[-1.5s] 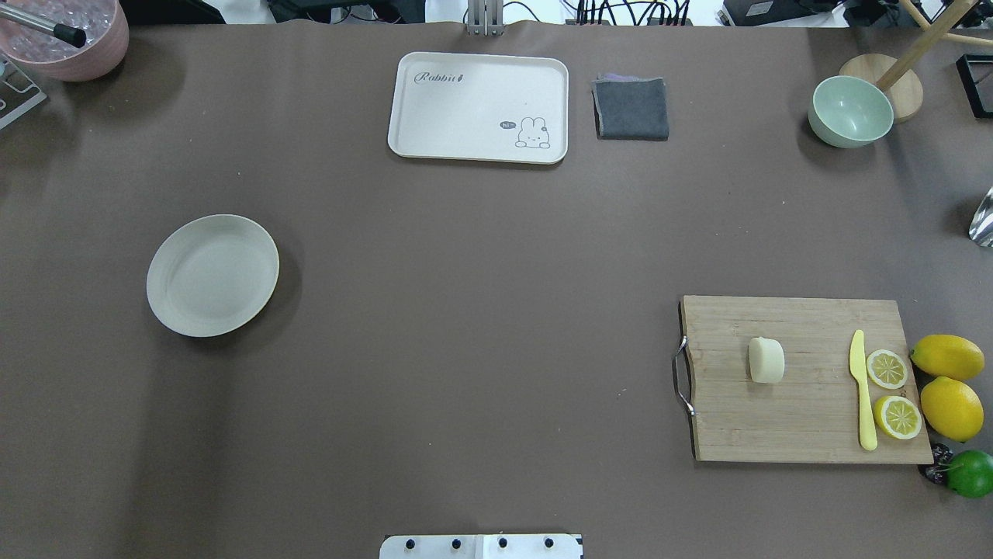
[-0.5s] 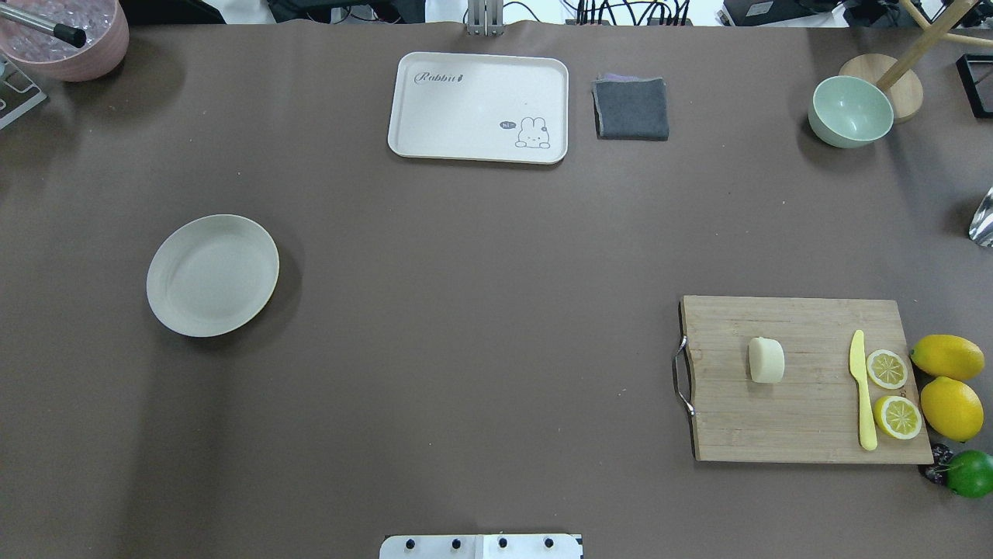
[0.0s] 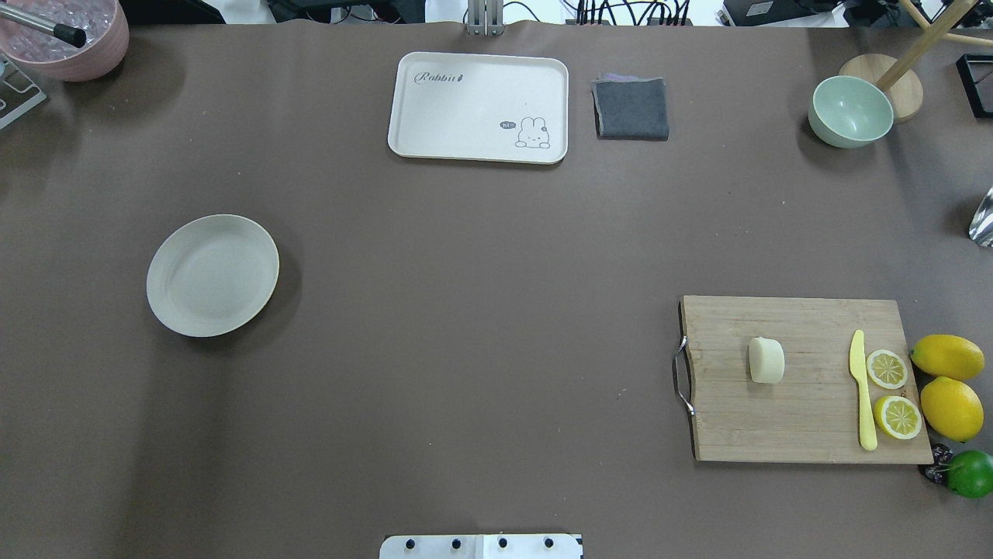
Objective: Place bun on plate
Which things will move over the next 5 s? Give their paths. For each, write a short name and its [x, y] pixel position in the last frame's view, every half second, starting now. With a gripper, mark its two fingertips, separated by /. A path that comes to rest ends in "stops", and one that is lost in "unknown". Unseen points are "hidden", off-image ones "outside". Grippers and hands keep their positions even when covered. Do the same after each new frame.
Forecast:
round cream plate: [213, 275] [213, 275] [213, 275] [213, 275] [213, 275] [213, 275] [213, 275] [232, 276] [321, 268] [375, 268] [429, 286]
robot's left gripper: outside outside outside outside/[2, 259] [71, 263]/[112, 267] [125, 258]/[163, 262] [148, 266]/[173, 269] [176, 267]/[178, 267] [237, 251]/[239, 251] [357, 301]/[358, 300] [410, 318]/[412, 318]
robot's right gripper: outside outside outside outside outside outside outside outside [989, 253]/outside [853, 252]/[905, 240] [781, 288]/[834, 276]

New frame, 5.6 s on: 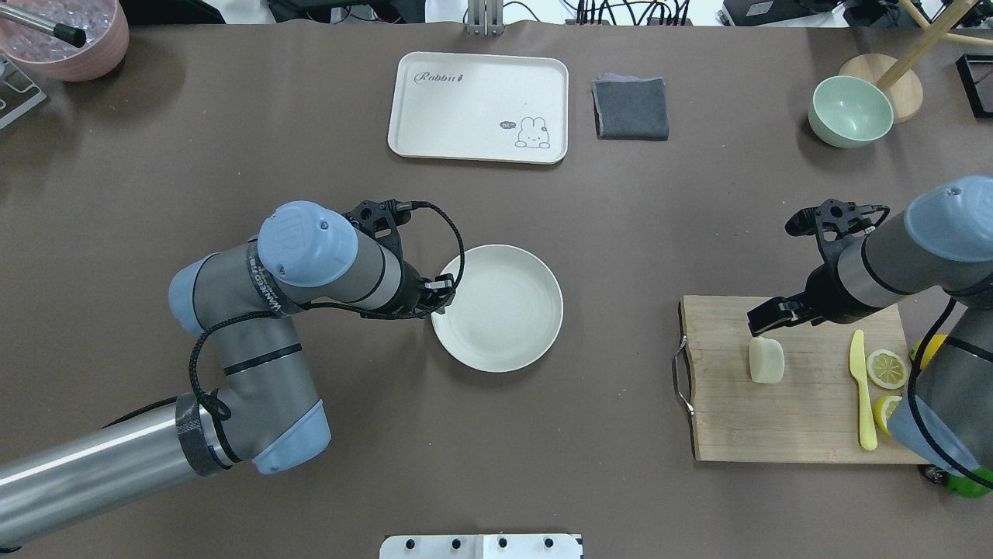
small white bun: [766, 360] [766, 360] [736, 353] [688, 342] [640, 330] [586, 324] [532, 318] [491, 318] stops
robot's left gripper: [425, 310]/[433, 309] [402, 309]/[453, 295] [401, 310]/[455, 294] [403, 314]/[455, 297] [350, 288]/[403, 273] [238, 262]/[293, 252] [223, 261]/[278, 251] [221, 261]/[277, 251] [194, 250]/[250, 239] outside/[2, 203] outside
robot's right gripper: [755, 328]/[810, 318] [746, 349]/[797, 342] [751, 362]/[784, 357] [728, 348]/[737, 347] [609, 321]/[614, 320] [508, 309]/[514, 308] [498, 308]/[506, 307] [485, 315]/[516, 311] [504, 282]/[562, 278] [679, 217]/[739, 211] [888, 214]/[947, 200]

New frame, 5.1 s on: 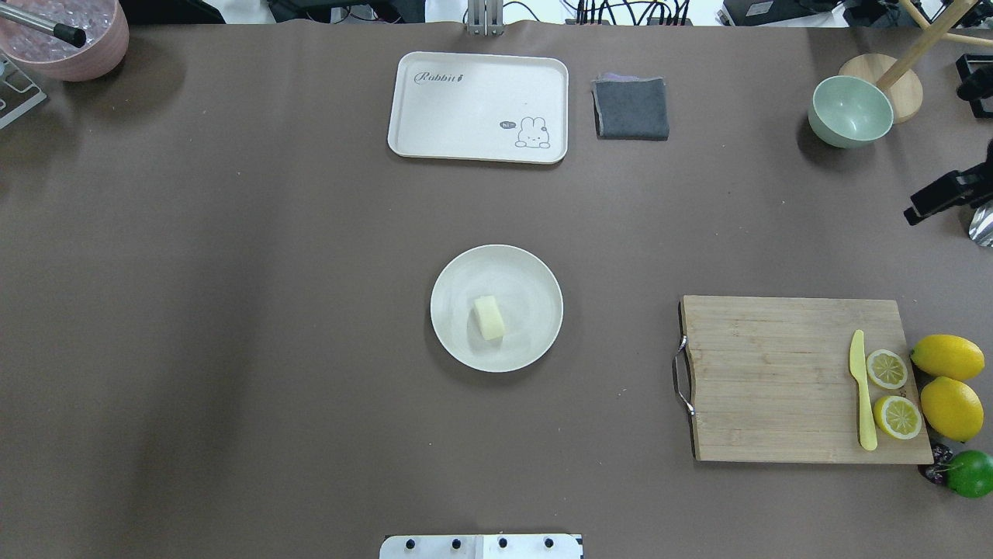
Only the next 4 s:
robot's right gripper: [906, 219]/[965, 204] outside outside outside outside outside outside outside outside

